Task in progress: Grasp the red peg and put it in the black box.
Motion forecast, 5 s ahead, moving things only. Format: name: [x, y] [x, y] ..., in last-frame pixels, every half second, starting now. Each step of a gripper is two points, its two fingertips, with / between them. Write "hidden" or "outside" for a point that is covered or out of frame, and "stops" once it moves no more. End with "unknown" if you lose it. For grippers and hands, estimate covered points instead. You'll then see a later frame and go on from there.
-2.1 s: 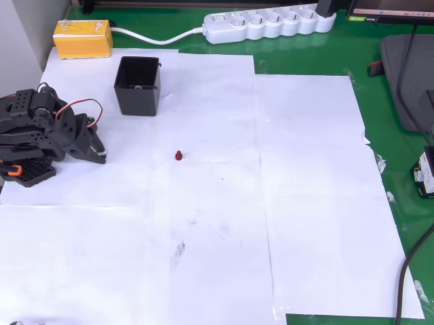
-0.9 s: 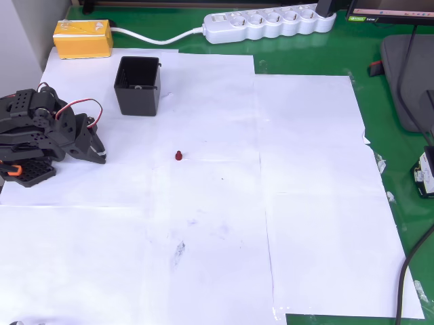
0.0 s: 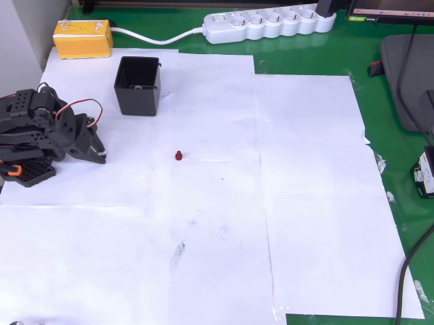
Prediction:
black robot gripper: [105, 162]/[106, 157] [105, 162]/[106, 157] [105, 162]/[106, 157] [105, 162]/[106, 157] [105, 162]/[106, 157] [118, 163]/[118, 158] [133, 164]/[133, 159] [146, 168]/[145, 163] [151, 161]/[149, 156] [152, 161]/[151, 157] [156, 162]/[154, 158]

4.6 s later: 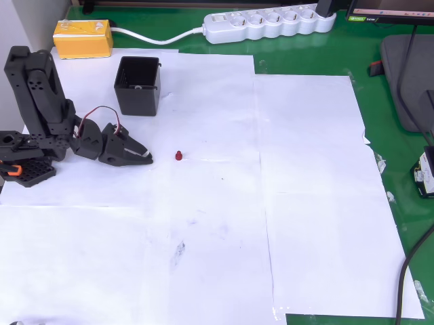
black robot gripper: [153, 162]/[151, 158] [156, 163]/[155, 158] [160, 163]/[159, 158] [162, 161]/[161, 156] [162, 163]/[162, 141] [164, 163]/[162, 131] [175, 162]/[170, 128] [179, 161]/[174, 128] [180, 162]/[175, 129] [180, 162]/[178, 135] [180, 162]/[181, 143]

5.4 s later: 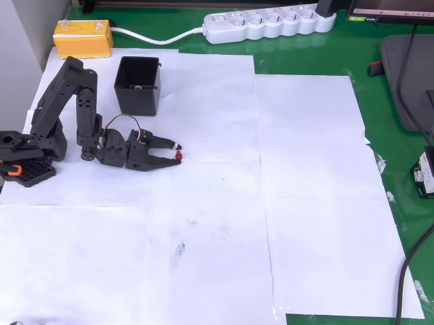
red peg: [179, 156] [179, 156] [178, 156] [179, 156] [180, 155] [182, 135] [171, 93] [157, 81] [143, 78] [138, 87] [138, 87]
black robot gripper: [180, 162]/[181, 148] [180, 162]/[181, 152] [181, 162]/[181, 154] [181, 162]/[181, 154] [182, 161]/[182, 152] [181, 142]/[183, 133] [169, 99]/[172, 89] [154, 81]/[158, 69] [140, 70]/[144, 55] [138, 72]/[143, 45] [152, 85]/[154, 78]

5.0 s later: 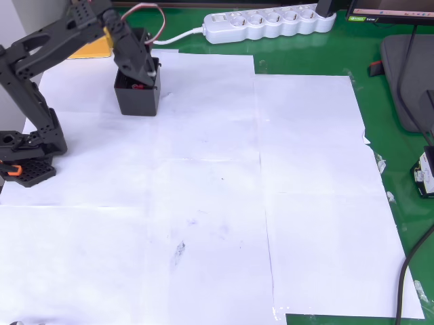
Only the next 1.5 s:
black robot gripper: [152, 85]/[154, 78] [138, 139]/[140, 132] [121, 161]/[122, 156] [113, 162]/[113, 157]

